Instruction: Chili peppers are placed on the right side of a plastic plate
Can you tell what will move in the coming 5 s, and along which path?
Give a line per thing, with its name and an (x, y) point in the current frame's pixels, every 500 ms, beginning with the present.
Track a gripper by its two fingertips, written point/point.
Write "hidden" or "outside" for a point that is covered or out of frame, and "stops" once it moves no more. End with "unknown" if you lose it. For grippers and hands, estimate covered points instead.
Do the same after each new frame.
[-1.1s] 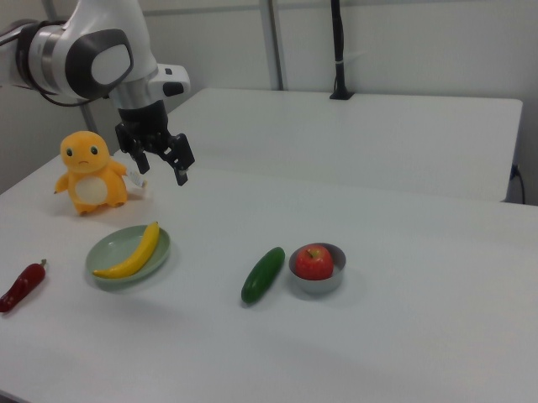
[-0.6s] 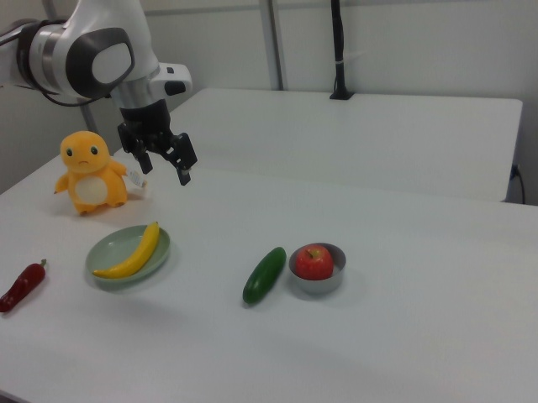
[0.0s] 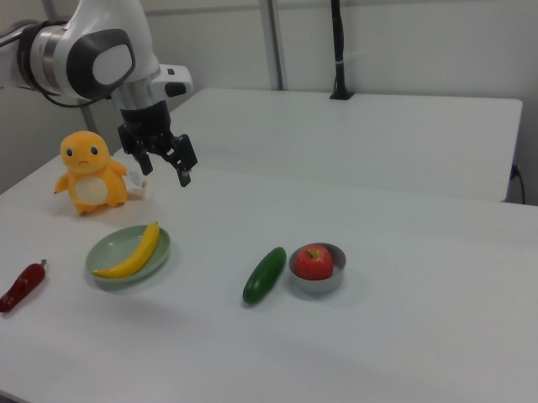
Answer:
red chili pepper: (22, 286) (22, 286) (22, 286) (22, 286) (22, 286) (22, 286) (22, 286) (21, 288) (42, 270) (77, 243) (137, 233)
gripper: (186, 183)/(152, 173) (188, 183)/(154, 173) (139, 186)/(106, 176) (71, 213)/(37, 205) (41, 241)/(5, 236) (41, 267)/(5, 263) (41, 280)/(6, 278) (36, 283)/(20, 282) (40, 269)/(25, 268) (95, 237)/(81, 235) (160, 222)/(147, 219)

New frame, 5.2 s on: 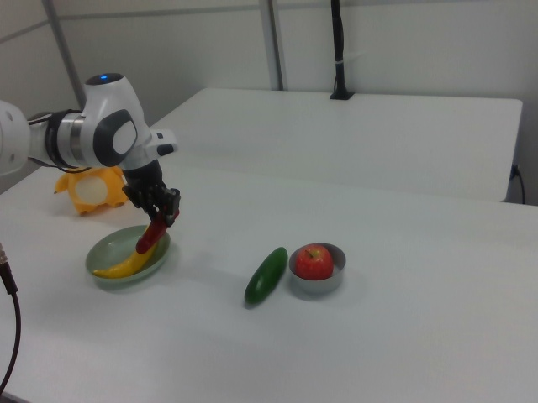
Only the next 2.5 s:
red chili pepper: (156, 230) (163, 242) (170, 255) (175, 264) stops
gripper: (171, 224)/(158, 222) (185, 249)/(171, 249) (190, 258)/(167, 258) (199, 229)/(167, 226) (184, 192)/(154, 185) (191, 178)/(161, 169)

